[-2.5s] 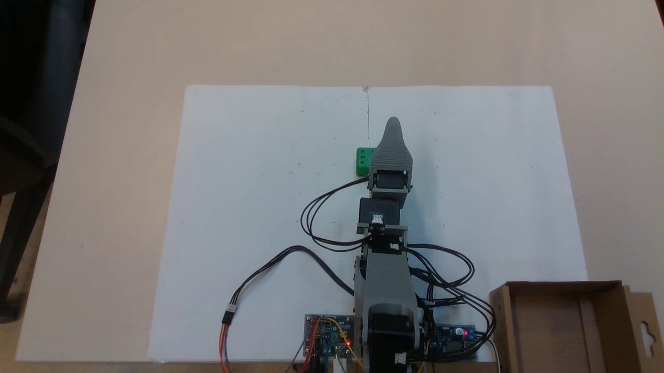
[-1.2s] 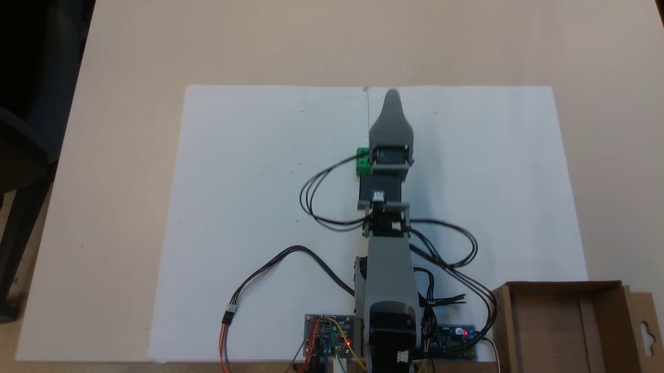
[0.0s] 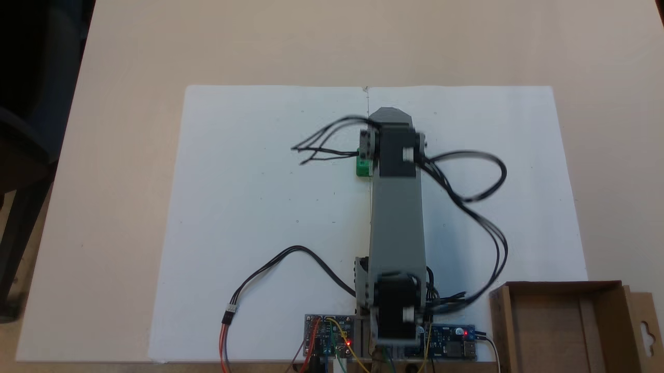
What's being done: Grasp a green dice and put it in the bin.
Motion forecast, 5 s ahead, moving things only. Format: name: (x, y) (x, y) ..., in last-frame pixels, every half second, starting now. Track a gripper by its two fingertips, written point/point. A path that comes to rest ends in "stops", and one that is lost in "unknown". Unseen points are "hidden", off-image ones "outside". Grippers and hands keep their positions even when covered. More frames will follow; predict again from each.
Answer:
gripper: (383, 93)/(380, 134) (369, 99)/(372, 138) (367, 104)/(371, 141) (355, 102)/(362, 137) (356, 117)/(363, 150) (355, 120)/(362, 152) (355, 129)/(362, 160) (354, 131)/(361, 159) (356, 132)/(361, 153) (359, 138)/(363, 154) (376, 70)/(379, 89)

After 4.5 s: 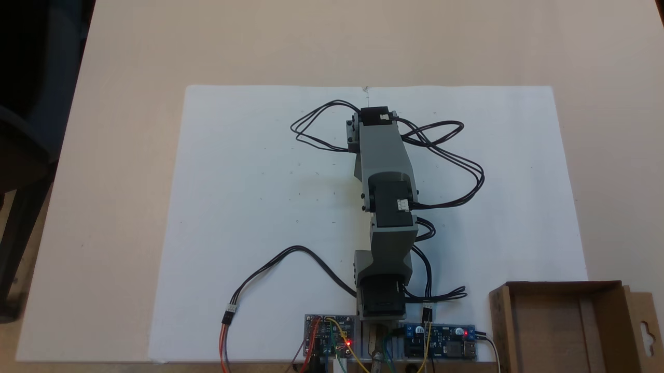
green dice: hidden hidden hidden hidden hidden (573, 355) (577, 372) stops
gripper: (359, 138)/(363, 154) (376, 70)/(379, 89) (508, 104)/(497, 121) (626, 256)/(599, 253) (640, 328)/(614, 317) (637, 332)/(593, 313) (654, 213)/(602, 222) (479, 41)/(461, 82) (376, 29)/(376, 71) (379, 71)/(378, 108) (382, 71)/(380, 102)

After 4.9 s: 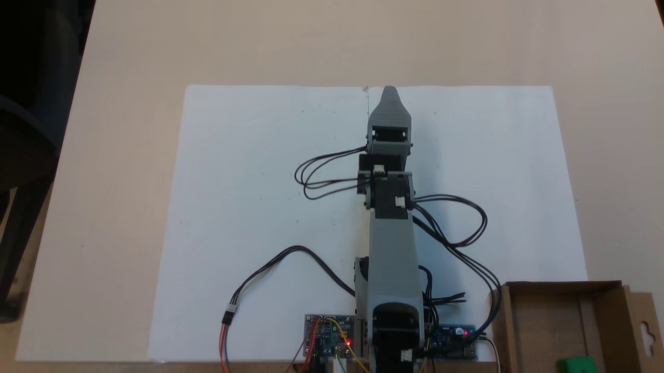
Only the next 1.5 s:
gripper: (382, 68)/(380, 100) (380, 93)/(378, 120) (380, 123)/(375, 146) (384, 119)/(377, 134)

